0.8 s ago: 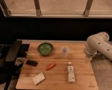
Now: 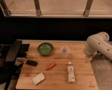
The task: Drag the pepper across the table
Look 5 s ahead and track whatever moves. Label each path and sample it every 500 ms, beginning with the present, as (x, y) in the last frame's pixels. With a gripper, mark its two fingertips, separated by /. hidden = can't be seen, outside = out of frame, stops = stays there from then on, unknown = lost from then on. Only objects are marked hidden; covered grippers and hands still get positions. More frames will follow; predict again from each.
robot's right gripper: (86, 63)/(83, 53) (86, 63)/(83, 53) (86, 63)/(83, 53) (81, 63)/(78, 53) (75, 63)/(71, 53) (69, 63)/(64, 54) (63, 63)/(58, 55) (58, 64)/(53, 56) (56, 65)/(51, 57) (54, 65)/(48, 58) (53, 66)/(47, 60)

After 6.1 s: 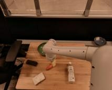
robot's right gripper: (54, 67)/(47, 60) (54, 67)/(48, 61) (54, 68)/(47, 62) (54, 68)/(47, 62) (55, 69)/(49, 63) (54, 69)/(48, 63) (54, 69)/(48, 63) (54, 69)/(48, 63) (53, 68)/(48, 63) (52, 67)/(49, 64) (53, 65)/(52, 64)

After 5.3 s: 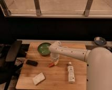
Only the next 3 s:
red pepper: (53, 64) (55, 63) (56, 62) (58, 60) (61, 58) (64, 57) (66, 57)
robot's right gripper: (54, 64)/(53, 63) (55, 63)/(54, 62) (57, 62)/(56, 61) (58, 60)/(57, 59) (60, 59)/(59, 58) (62, 58)/(61, 57) (66, 58)/(65, 57)

